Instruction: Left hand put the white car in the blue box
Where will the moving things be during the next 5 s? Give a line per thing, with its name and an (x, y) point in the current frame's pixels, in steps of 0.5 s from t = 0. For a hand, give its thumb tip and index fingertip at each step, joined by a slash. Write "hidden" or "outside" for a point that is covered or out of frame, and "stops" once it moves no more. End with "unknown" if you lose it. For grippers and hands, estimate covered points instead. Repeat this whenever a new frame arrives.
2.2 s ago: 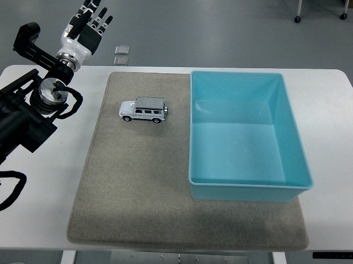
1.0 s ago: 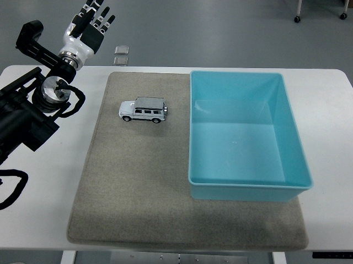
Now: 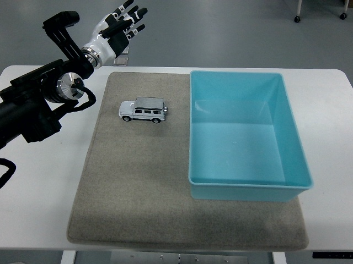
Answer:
white toy car: (143, 110) (143, 110) (143, 110) (143, 110) (143, 110) (143, 110) (143, 110) (144, 110) (144, 106) (151, 89) (165, 72)
left robot hand: (131, 22)/(132, 1) (174, 54)/(173, 24) (162, 95)/(179, 59) (145, 114)/(169, 84) (143, 120)/(168, 92) (148, 121)/(172, 93) (145, 122)/(171, 93) (150, 122)/(170, 102) (152, 116)/(167, 104) (160, 99)/(175, 87) (173, 83)/(190, 70)

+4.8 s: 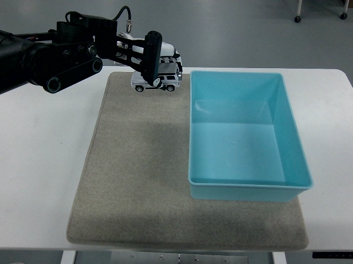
white toy car: (157, 78) (175, 64) (203, 75) (221, 90) (220, 109) (221, 126) (219, 124) (218, 128) stops
left robot hand: (165, 89)/(181, 76) (184, 76)/(202, 62) (212, 89)/(231, 76) (228, 103)/(249, 91) (227, 121)/(247, 107) (222, 136)/(246, 115) (214, 121)/(243, 89) (220, 103)/(247, 63) (202, 65)/(212, 20) (187, 32)/(172, 2) (169, 8)/(143, 0)

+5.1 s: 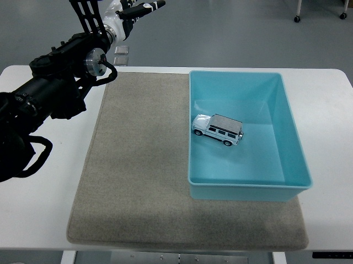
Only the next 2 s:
left robot hand: (164, 3)/(138, 0) (131, 13)/(123, 0) (122, 16)/(116, 1) (115, 17)/(110, 2) (116, 16)/(111, 1)

